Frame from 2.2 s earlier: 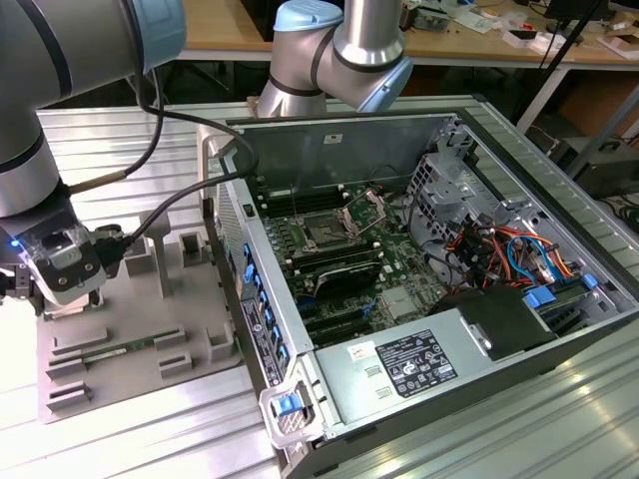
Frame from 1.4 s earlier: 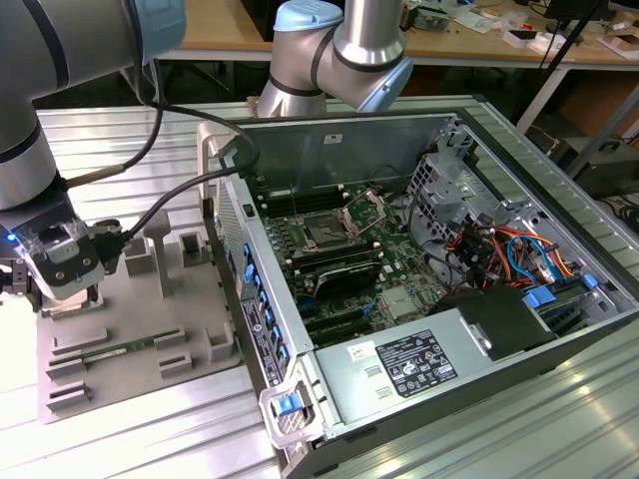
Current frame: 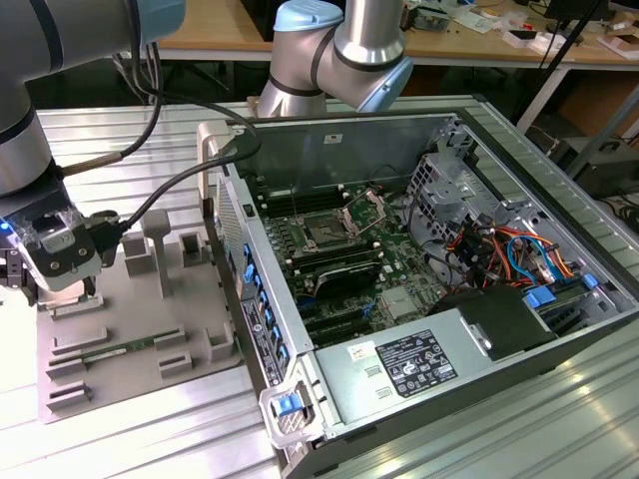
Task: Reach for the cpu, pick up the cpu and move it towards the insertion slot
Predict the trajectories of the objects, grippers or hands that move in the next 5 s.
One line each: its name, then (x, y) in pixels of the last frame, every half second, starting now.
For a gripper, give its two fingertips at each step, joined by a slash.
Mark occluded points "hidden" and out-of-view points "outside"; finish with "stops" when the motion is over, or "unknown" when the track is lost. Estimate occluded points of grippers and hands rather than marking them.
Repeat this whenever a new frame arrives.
square silver CPU: (61, 292) (60, 290) (58, 287) (57, 284) (55, 280) (53, 277) (51, 273) (49, 270) (48, 267) (43, 258) (36, 245)
black two-finger gripper: (32, 304)/(92, 294) (30, 302)/(91, 292) (29, 300)/(89, 289) (27, 297)/(88, 286) (25, 294)/(86, 283) (22, 291)/(85, 280) (20, 287)/(84, 276) (18, 284)/(83, 274) (16, 282)/(81, 271) (11, 274)/(78, 262) (4, 263)/(73, 251)

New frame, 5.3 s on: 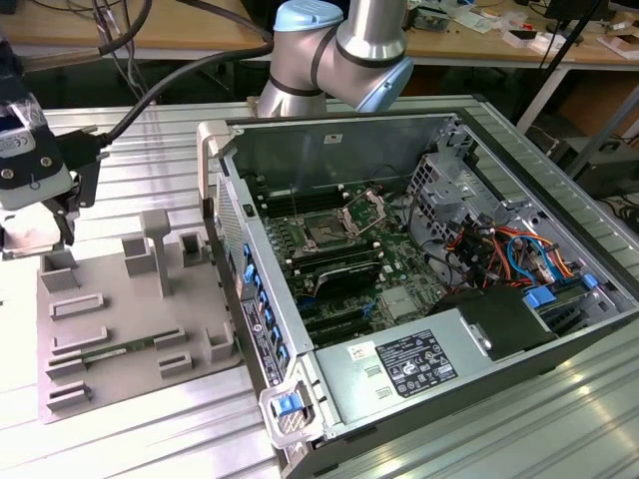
square silver CPU: (32, 237) (30, 234) (28, 230) (26, 227) (24, 223) (21, 220) (20, 216) (17, 212) (15, 209) (13, 204) (11, 199)
black two-finger gripper: (0, 256)/(70, 243) (0, 253)/(68, 241) (0, 250)/(67, 238) (0, 247)/(66, 235) (0, 243)/(64, 231) (0, 239)/(62, 228) (0, 237)/(61, 225) (0, 233)/(60, 221) (0, 230)/(58, 218) (0, 225)/(56, 213) (0, 220)/(54, 209)

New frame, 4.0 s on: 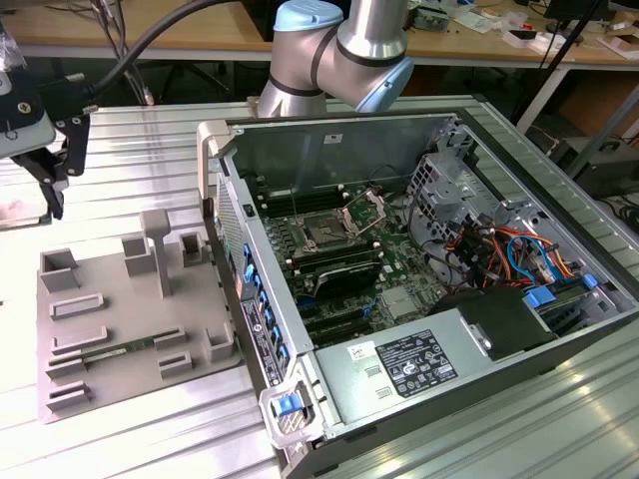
square silver CPU: (15, 209) (13, 204) (11, 199) (9, 194) (7, 190) (5, 184) (4, 178) (3, 172) (1, 166) (0, 158) (0, 150)
black two-finger gripper: (0, 230)/(58, 218) (0, 225)/(56, 213) (0, 220)/(54, 209) (0, 215)/(53, 205) (0, 211)/(51, 201) (0, 205)/(49, 195) (0, 199)/(46, 190) (0, 193)/(44, 184) (0, 188)/(42, 179) (0, 180)/(38, 172) (0, 172)/(35, 165)

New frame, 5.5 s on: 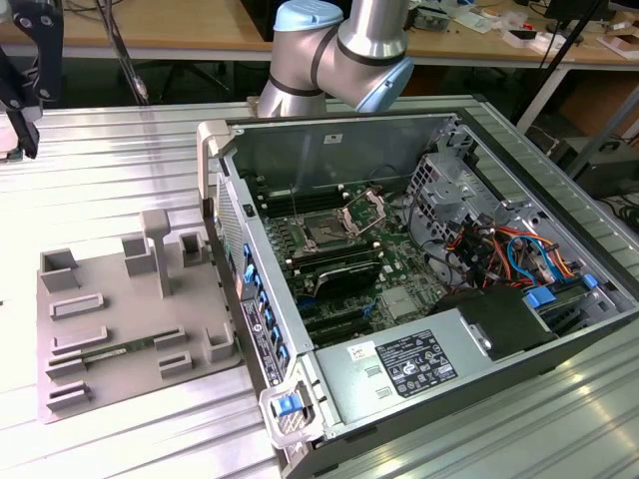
square silver CPU: (0, 141) (0, 134) (0, 129) (0, 126) (0, 123) (1, 122) (2, 122) (3, 121) (6, 121) (15, 121) (23, 121)
black two-finger gripper: (0, 164)/(32, 157) (0, 157)/(29, 150) (0, 151)/(27, 146) (0, 148)/(26, 143) (0, 145)/(25, 140) (0, 144)/(31, 139) (0, 144)/(37, 139) (0, 144)/(43, 139) (0, 143)/(51, 139) (0, 143)/(59, 138) (0, 142)/(68, 138)

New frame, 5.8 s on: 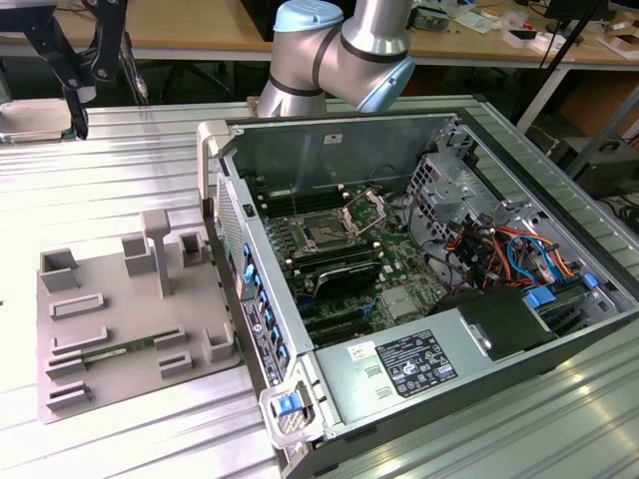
square silver CPU: (36, 121) (49, 120) (60, 120) (72, 120) (84, 119) (95, 119) (105, 118) (114, 118) (124, 117) (133, 117) (142, 117)
black two-finger gripper: (0, 142)/(83, 138) (7, 141)/(95, 137) (17, 141)/(106, 137) (29, 140)/(116, 136) (43, 140)/(128, 136) (54, 140)/(138, 136) (65, 139)/(147, 135) (75, 138)/(156, 134) (85, 138)/(165, 134) (96, 137)/(173, 133) (105, 137)/(182, 133)

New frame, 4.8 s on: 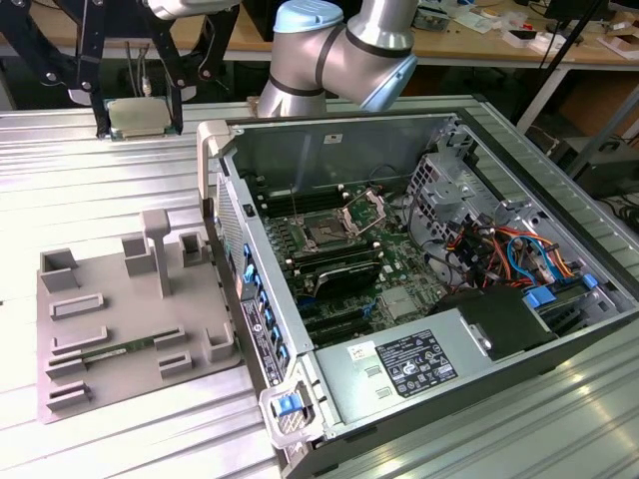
square silver CPU: (139, 117) (148, 117) (156, 116) (163, 116) (171, 116) (179, 116) (190, 116) (203, 115) (211, 115) (218, 115) (223, 115)
black two-finger gripper: (102, 137)/(179, 133) (111, 137)/(187, 133) (119, 136)/(195, 132) (127, 135)/(202, 131) (135, 135)/(209, 131) (144, 134)/(216, 130) (154, 133)/(225, 129) (169, 133)/(237, 129) (177, 132)/(245, 128) (184, 132)/(251, 128) (189, 132)/(256, 127)

